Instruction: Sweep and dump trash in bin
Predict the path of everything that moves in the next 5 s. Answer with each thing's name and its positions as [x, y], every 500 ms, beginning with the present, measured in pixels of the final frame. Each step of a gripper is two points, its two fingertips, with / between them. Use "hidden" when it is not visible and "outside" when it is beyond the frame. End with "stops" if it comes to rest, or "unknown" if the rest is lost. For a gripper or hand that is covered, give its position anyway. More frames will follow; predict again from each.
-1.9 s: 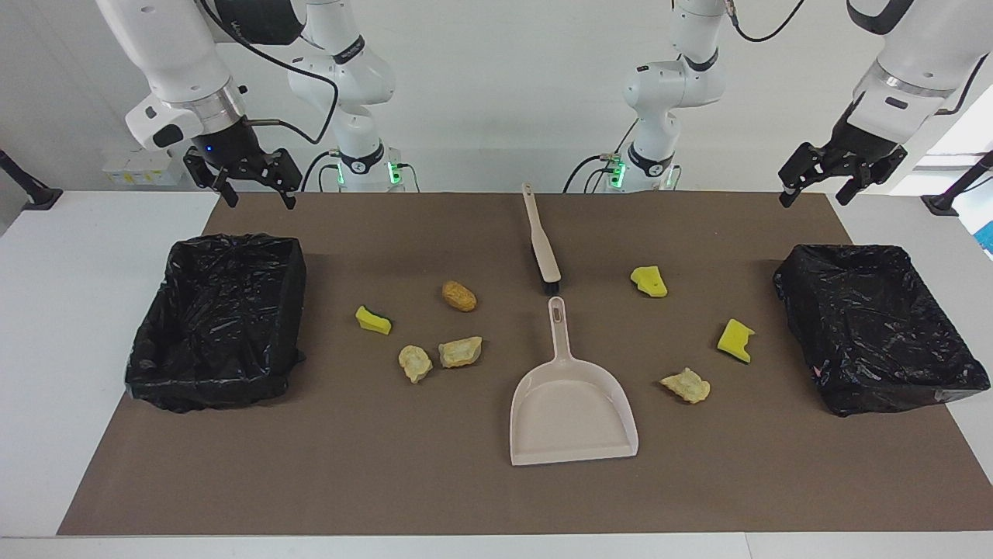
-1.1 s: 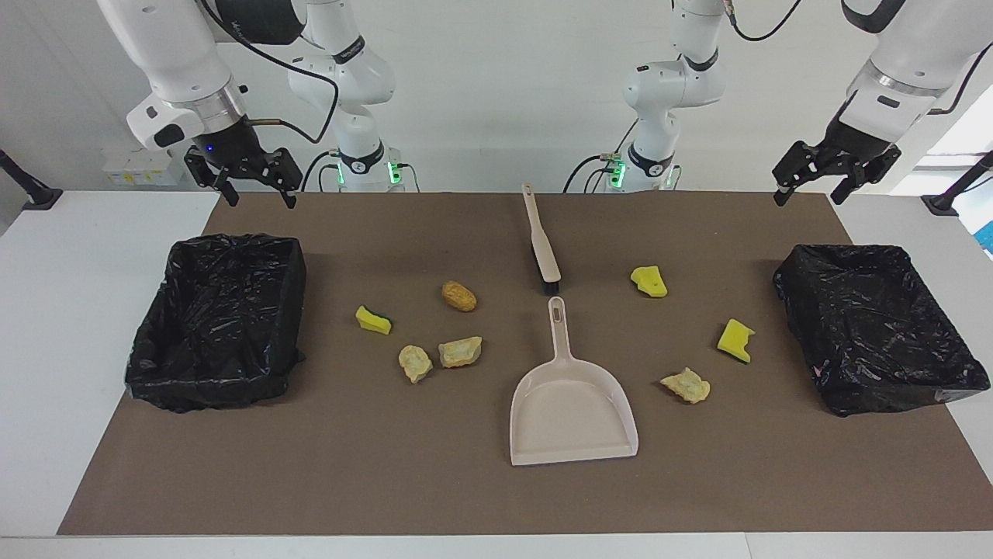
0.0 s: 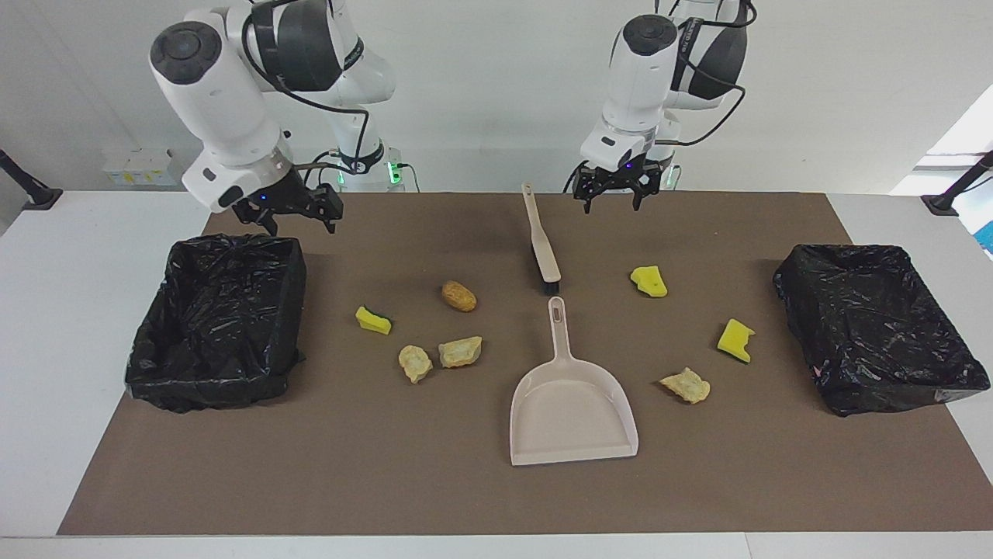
beige hand brush: [541, 244] [541, 244] [541, 244] [541, 244] [540, 245] [579, 253] [649, 279] [717, 316] [762, 343] stops
robot's left gripper: [591, 211]/[636, 208] [538, 215]/[578, 213] [520, 215]/[557, 214] [518, 215]/[549, 214] [529, 217]/[539, 217] [562, 223]/[572, 222] [627, 247]/[637, 244] [697, 277]/[709, 275] [755, 306]/[767, 306] stops
robot's right gripper: [276, 230]/[329, 228] [353, 276]/[403, 266] [391, 296]/[438, 283] [390, 295]/[437, 283] [390, 295]/[437, 283] [403, 304]/[450, 290] [450, 306]/[497, 296] [513, 314]/[558, 310] [535, 335]/[569, 330] [536, 336]/[570, 332] [545, 337]/[564, 334]

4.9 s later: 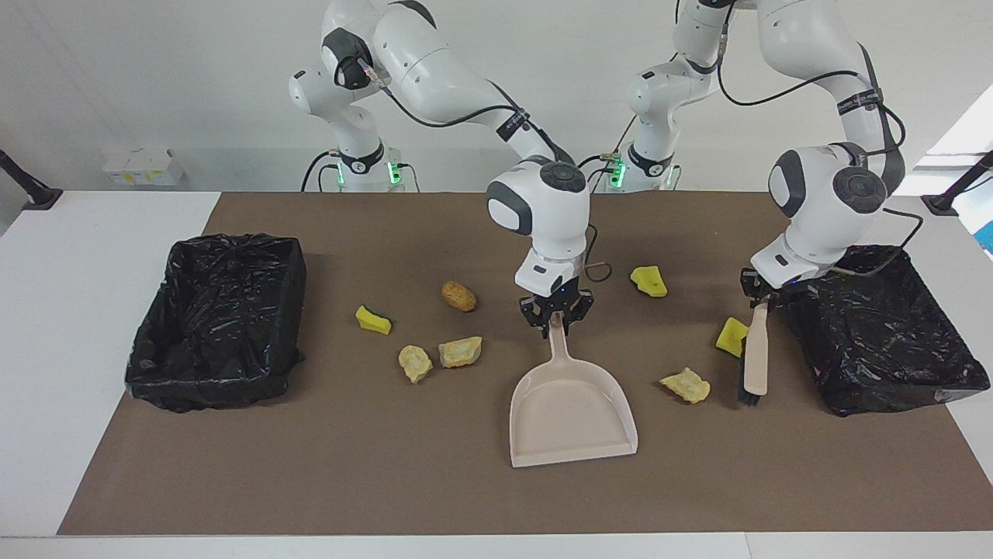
beige dustpan: [571, 401] [566, 404] [534, 391] [517, 372] [518, 357] [519, 348] stops
beige hand brush: [756, 345] [753, 343] [727, 330] [691, 310] [684, 309] [712, 343] [739, 383] [736, 389] [715, 355] [706, 324] [718, 315]
notched yellow sponge piece: [732, 337] [729, 334] [711, 320] [681, 301] [666, 295] stops
tan bread scrap: [686, 385] [686, 385] [686, 385] [686, 385] [686, 385] [686, 385] [686, 385] [682, 380] [665, 356] [649, 333] [651, 334]
robot's left gripper: [755, 305]/[768, 308] [752, 304]/[765, 308] [741, 295]/[754, 299] [703, 268]/[714, 273] [688, 260]/[700, 264] [717, 299]/[730, 303] [770, 346]/[783, 353] [764, 369]/[775, 378] [750, 336]/[758, 346] [739, 300]/[746, 310] [752, 297]/[760, 307]
robot's right gripper: [544, 337]/[565, 334] [540, 335]/[555, 333] [492, 328]/[506, 323] [459, 318]/[469, 308] [456, 319]/[463, 307] [461, 331]/[463, 318] stops

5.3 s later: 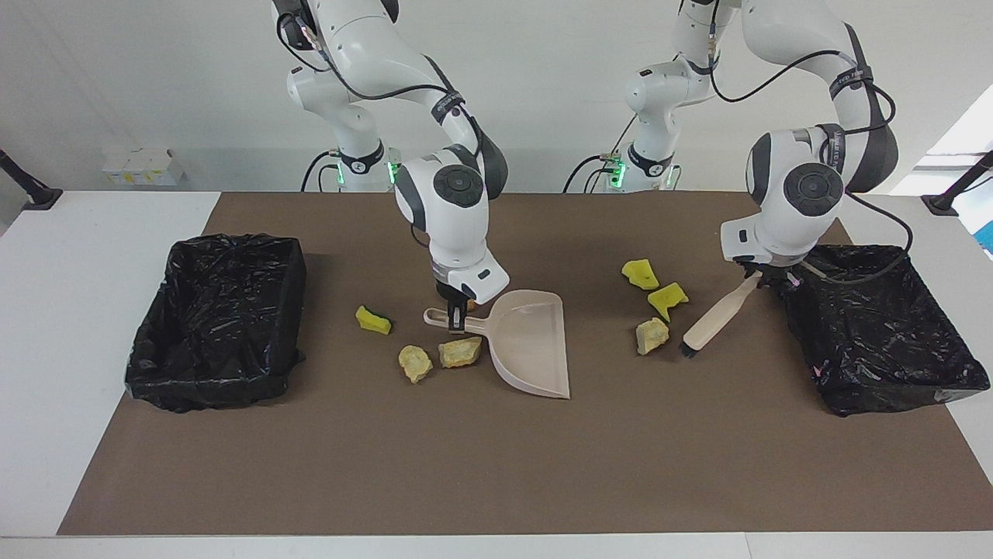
beige dustpan: [518, 340] [529, 323] stops
beige hand brush: [726, 307] [720, 286] [691, 250] [666, 246] [643, 261] [605, 271] [579, 279] [630, 303] [674, 328] [647, 328] [596, 314]
yellow sponge piece: [639, 273] [639, 273] [639, 273] [638, 276] [628, 286] [588, 296] [544, 297] stops
notched yellow sponge piece: [667, 300] [667, 300] [667, 300] [666, 302] [658, 316] [640, 332] [625, 329] [625, 329] [621, 326] [610, 318] [575, 298]
tan bread scrap: [652, 335] [652, 335] [652, 335] [652, 335] [650, 345] [648, 357] [647, 354] [647, 354] [639, 353] [617, 350] [547, 329]
robot's left gripper: [751, 277]/[761, 285] [718, 243]/[731, 244] [666, 214]/[677, 210] [634, 216]/[642, 210] [619, 241]/[627, 236] [588, 246]/[597, 245] [545, 242]/[556, 242] [611, 264]/[623, 263] [696, 295]/[708, 295] [666, 294]/[678, 297] [596, 272]/[607, 275]
robot's right gripper: [457, 333]/[457, 320] [468, 327]/[467, 315] stops

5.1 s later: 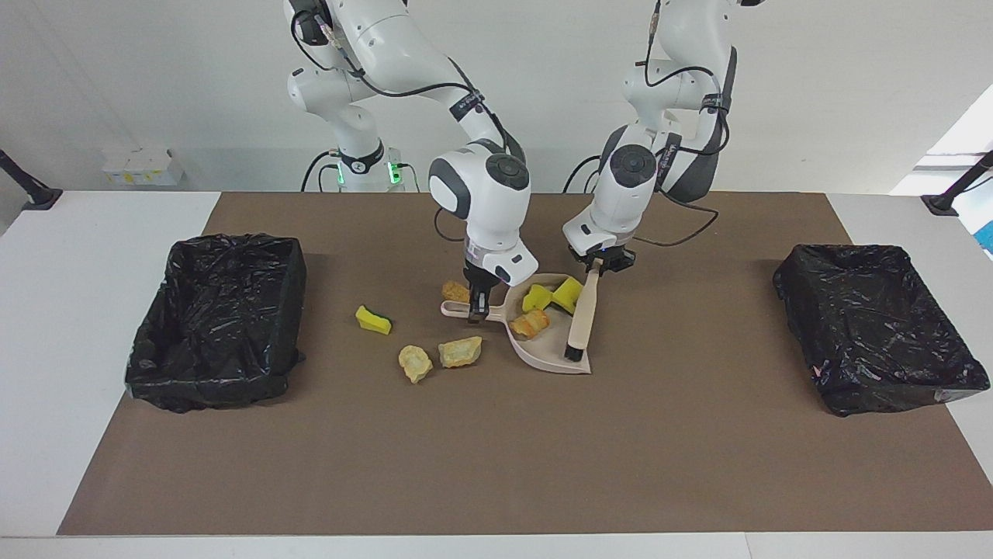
beige dustpan: [537, 321] [530, 326] [500, 333] [445, 324] [349, 315] [242, 307] [176, 297] [159, 297] [164, 292] [154, 278] [198, 286]
beige hand brush: [585, 311] [586, 313] [600, 303] [590, 263] [559, 241] [541, 233] stops
yellow sponge piece: [537, 298] [529, 303] [503, 308] [452, 296] [361, 287] [256, 280] [193, 273] [183, 276] [219, 306] [212, 323] [208, 325]
notched yellow sponge piece: [566, 293] [559, 302] [538, 308] [489, 297] [398, 288] [294, 286] [232, 284] [222, 295] [246, 319] [236, 323] [234, 323]
tan bread scrap: [531, 325] [525, 329] [496, 334] [444, 325] [349, 317] [239, 310] [174, 301] [171, 306] [239, 356] stops
robot's left gripper: [589, 272]/[600, 274] [583, 274]/[594, 275] [588, 266]/[599, 266] [571, 225]/[582, 223] [540, 211]/[550, 210] [529, 204]/[539, 204] [519, 209]/[548, 207] [556, 234]/[599, 230] [634, 223]/[684, 220] [646, 219]/[697, 216] [704, 198]/[758, 196]
robot's right gripper: [473, 323]/[473, 311] [465, 327]/[465, 315] [437, 330]/[439, 318] [376, 319]/[378, 305] [267, 313]/[272, 299] [150, 297]/[157, 283] [75, 275]/[84, 261] [58, 266]/[68, 252] [68, 258]/[78, 243] [47, 237]/[58, 223] [95, 246]/[106, 233]

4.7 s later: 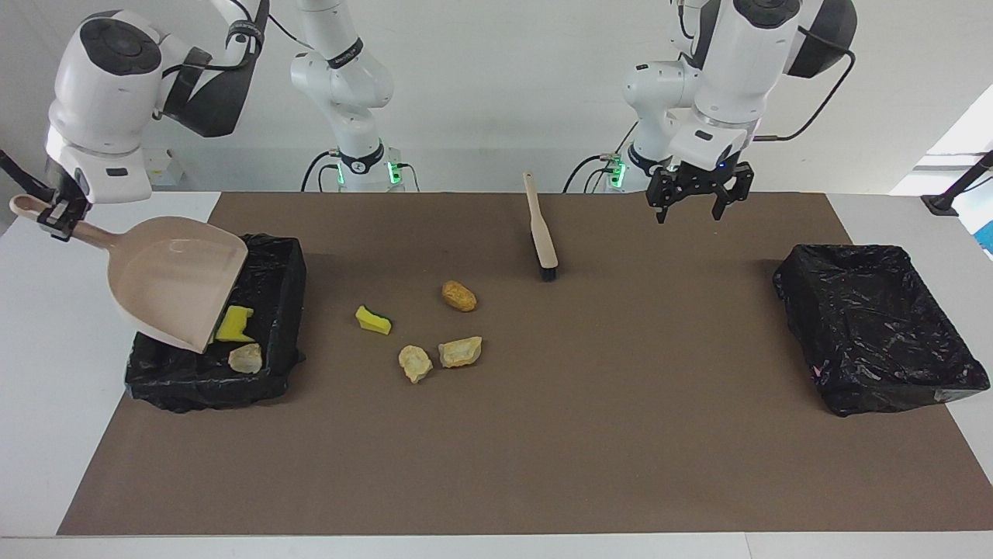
beige dustpan: [163, 276] [231, 295] [306, 325] [373, 357] [461, 362] [543, 365] [560, 375] [574, 385] stops
robot's left gripper: [664, 220]/[715, 216] [733, 186]/[788, 186] [755, 194]/[811, 195] [757, 192]/[812, 195] [755, 191]/[809, 194] [743, 190]/[798, 194] [759, 190]/[813, 193] [759, 186]/[813, 189] [760, 184]/[814, 187] [747, 196]/[802, 200] [676, 254]/[730, 260]
robot's right gripper: [61, 236]/[72, 223] [128, 257]/[140, 244] [221, 280]/[235, 269] [314, 294]/[330, 287] [421, 296]/[437, 292] [526, 303]/[540, 301] [546, 318]/[560, 317] [540, 321]/[574, 319] [494, 318]/[542, 318] [393, 325]/[446, 318] [301, 314]/[359, 306]

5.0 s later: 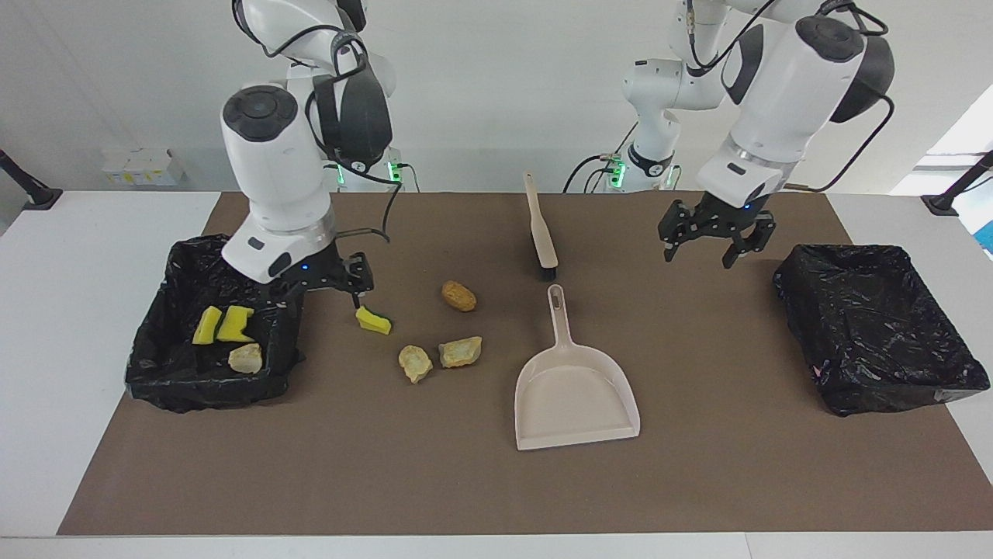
beige dustpan: [574, 385] [574, 385] [574, 385] [574, 385] [553, 388] [558, 393] [586, 387] [604, 373] [600, 352] [596, 343] [596, 342]
robot's left gripper: [671, 258]/[725, 264] [620, 289]/[671, 295] [557, 317]/[604, 320] [543, 320]/[586, 325] [555, 327]/[571, 329] [570, 330]/[585, 334] [630, 332]/[643, 341] [657, 329]/[666, 341] [654, 317]/[661, 329] [649, 308]/[654, 320] [648, 309]/[654, 321]
robot's right gripper: [296, 312]/[354, 304] [231, 266]/[293, 265] [208, 244]/[267, 245] [217, 222]/[275, 223] [226, 214]/[282, 215] [226, 212]/[282, 214] [243, 211]/[298, 211] [337, 214]/[386, 203] [424, 212]/[468, 201] [476, 203]/[517, 198] [507, 193]/[543, 189]

